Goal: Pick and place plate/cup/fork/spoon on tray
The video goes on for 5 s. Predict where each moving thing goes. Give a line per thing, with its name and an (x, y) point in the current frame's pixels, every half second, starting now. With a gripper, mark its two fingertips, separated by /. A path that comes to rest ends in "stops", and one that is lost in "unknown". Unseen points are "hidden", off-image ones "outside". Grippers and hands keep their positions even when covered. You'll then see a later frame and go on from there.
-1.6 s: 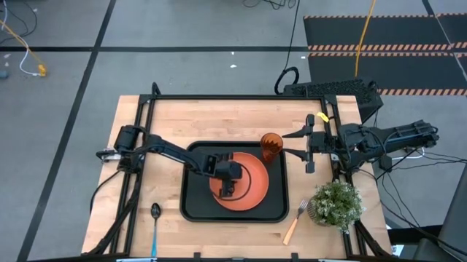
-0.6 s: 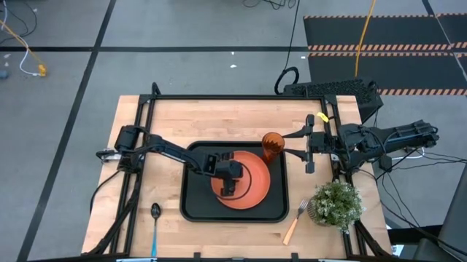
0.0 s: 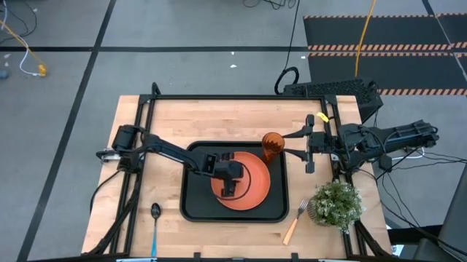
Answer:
blue-handled spoon: (155, 228) (155, 228) (155, 228) (155, 228) (155, 228) (155, 228) (155, 228) (155, 228) (155, 228) (161, 220) (169, 210)
robot's left gripper: (240, 173)/(240, 181) (233, 166)/(234, 175) (181, 179)/(186, 186) (165, 209)/(172, 215) (156, 221)/(165, 223) (155, 218)/(163, 219) (151, 226)/(160, 227) (152, 221)/(159, 223) (161, 221)/(165, 222) (161, 217)/(165, 218) (165, 215)/(165, 215)
robot's right gripper: (282, 149)/(282, 138) (282, 149)/(282, 138) (282, 148)/(283, 136) (282, 139)/(285, 128) (282, 140)/(284, 129) stops

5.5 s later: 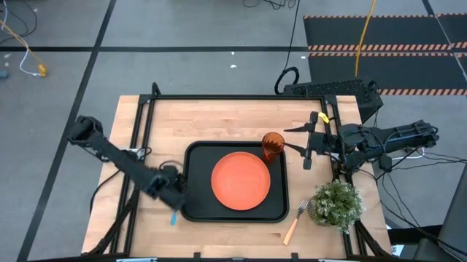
blue-handled spoon: (177, 199) (190, 177) (193, 177) stops
robot's left gripper: (180, 190)/(180, 190) (192, 169)/(192, 169) (197, 169)/(197, 169) (197, 169)/(198, 169) (196, 170)/(199, 170) (199, 167)/(203, 167) (228, 133)/(231, 137) (237, 148)/(239, 153) (232, 127)/(234, 131) (232, 129)/(234, 133) (214, 131)/(215, 135)
robot's right gripper: (282, 142)/(284, 131) (284, 143)/(286, 132) (284, 143)/(286, 132) (284, 143)/(286, 132) (284, 143)/(286, 133) (284, 143)/(286, 133) (284, 142)/(286, 131) (278, 166)/(277, 156) (262, 187)/(263, 177) (271, 225)/(279, 221) (277, 247)/(287, 248)

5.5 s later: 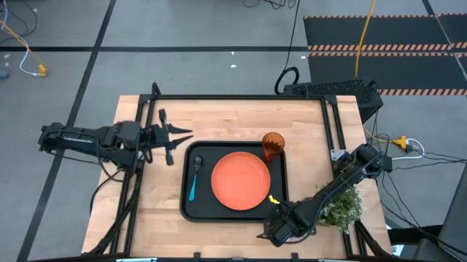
fork with peach handle: hidden hidden hidden hidden (286, 218) (239, 200) (211, 187) (204, 180) (200, 185) (198, 184) (195, 187)
robot's left gripper: (193, 131)/(193, 136) (195, 144)/(195, 148) (193, 146)/(194, 150) (193, 146)/(193, 150) (193, 146)/(193, 150) (192, 145)/(192, 149) (171, 133)/(171, 137) (162, 127)/(163, 132) (160, 123)/(161, 128) stops
robot's right gripper: (280, 234)/(290, 234) (289, 231)/(298, 231) (292, 230)/(297, 230) (293, 235)/(294, 235) (296, 235)/(298, 235) (232, 206)/(233, 206) (210, 196)/(211, 196) (204, 185)/(205, 184) (198, 190)/(199, 189) stops

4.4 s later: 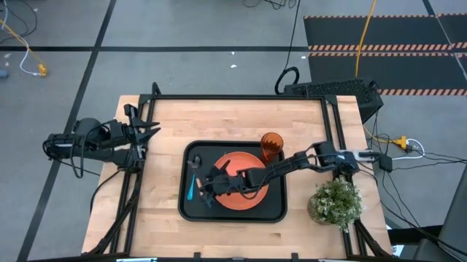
fork with peach handle: (199, 183) (196, 186) (194, 191) (194, 191) (194, 191) (194, 191) (194, 191) (194, 191) (194, 191) (192, 190) (190, 189)
robot's left gripper: (160, 123)/(161, 128) (160, 123)/(161, 128) (160, 123)/(161, 128) (161, 120)/(162, 124) (181, 155)/(181, 158) (180, 178)/(179, 182) (187, 182)/(186, 186) (186, 184)/(184, 191) (190, 182)/(187, 194) (188, 184)/(186, 191) (185, 186)/(184, 188)
robot's right gripper: (197, 189)/(198, 188) (196, 190)/(198, 187) (196, 189)/(198, 186) (190, 159)/(192, 154) (205, 158)/(206, 153) (221, 160)/(222, 155) (223, 155)/(225, 150) stops

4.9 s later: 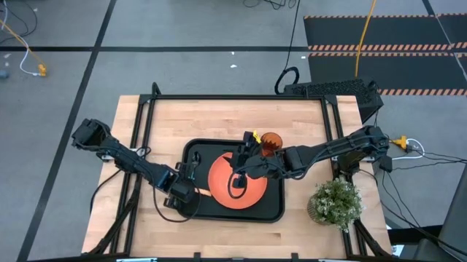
fork with peach handle: (190, 188) (189, 189) (197, 183) (185, 187) (180, 189) (186, 187) (193, 186) (201, 186) stops
robot's left gripper: (185, 187)/(184, 188) (183, 187)/(183, 188) (191, 181)/(190, 182) (175, 176)/(174, 177) (168, 191)/(167, 191) (171, 182)/(170, 183) (185, 181)/(184, 181) (195, 178)/(193, 180) (194, 178)/(193, 181) (193, 184)/(192, 186) (197, 187)/(195, 189)

